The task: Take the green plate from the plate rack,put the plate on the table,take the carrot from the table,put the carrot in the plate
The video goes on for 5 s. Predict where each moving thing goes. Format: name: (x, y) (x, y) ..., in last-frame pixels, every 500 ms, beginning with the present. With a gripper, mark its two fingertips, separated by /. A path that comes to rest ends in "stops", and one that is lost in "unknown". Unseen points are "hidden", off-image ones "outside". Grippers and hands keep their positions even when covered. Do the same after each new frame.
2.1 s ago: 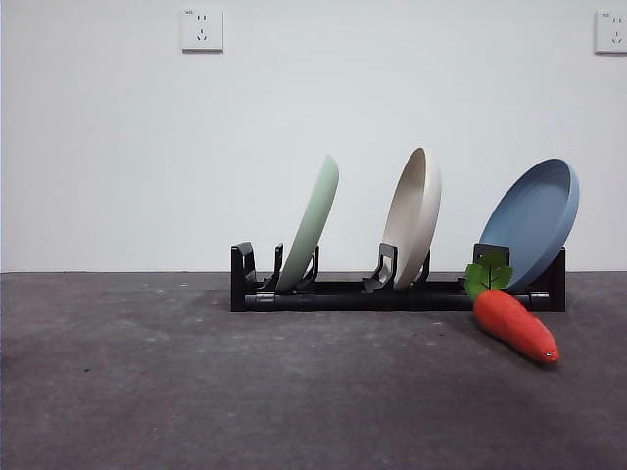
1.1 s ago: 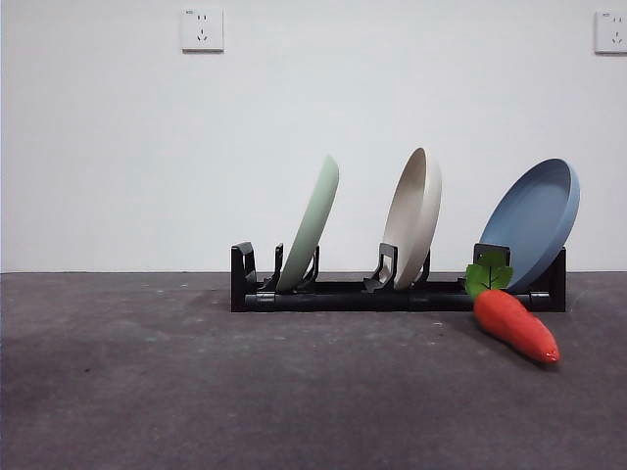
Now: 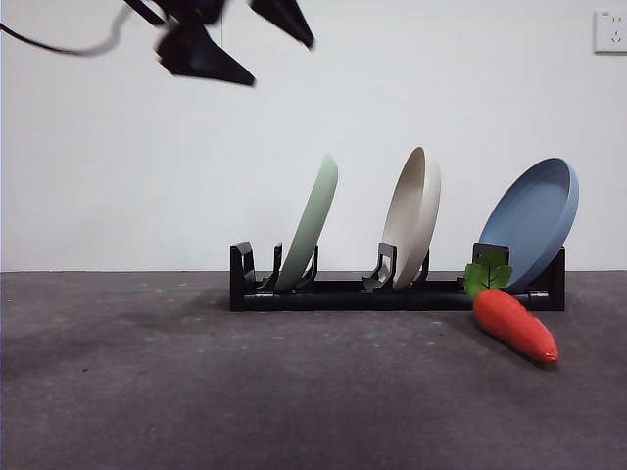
green plate: (308, 223) (308, 223) (308, 223) (307, 222) (302, 76) (249, 72) (287, 278) (299, 344) stops
left gripper: (255, 82)/(312, 47) (292, 185)/(350, 174) (324, 187)/(340, 184) (326, 180)/(334, 179) (315, 8)/(324, 9) (283, 43)/(286, 27) (311, 295)/(312, 276) (322, 379)/(319, 352) (339, 301)/(327, 286) outside outside
right gripper: outside outside outside outside outside outside outside outside outside (489, 239)/(579, 262) (461, 316)/(534, 314)

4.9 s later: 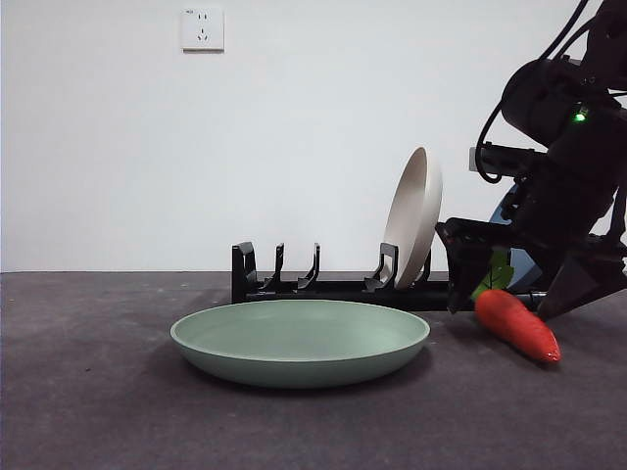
orange carrot with green leaves: (508, 312) (508, 312) (379, 252) (315, 283) (304, 317) stops
right gripper: (453, 313)/(538, 317) (478, 320)/(522, 306) (347, 256)/(394, 249) (286, 290)/(332, 280) (286, 230)/(361, 247) outside outside outside outside outside outside

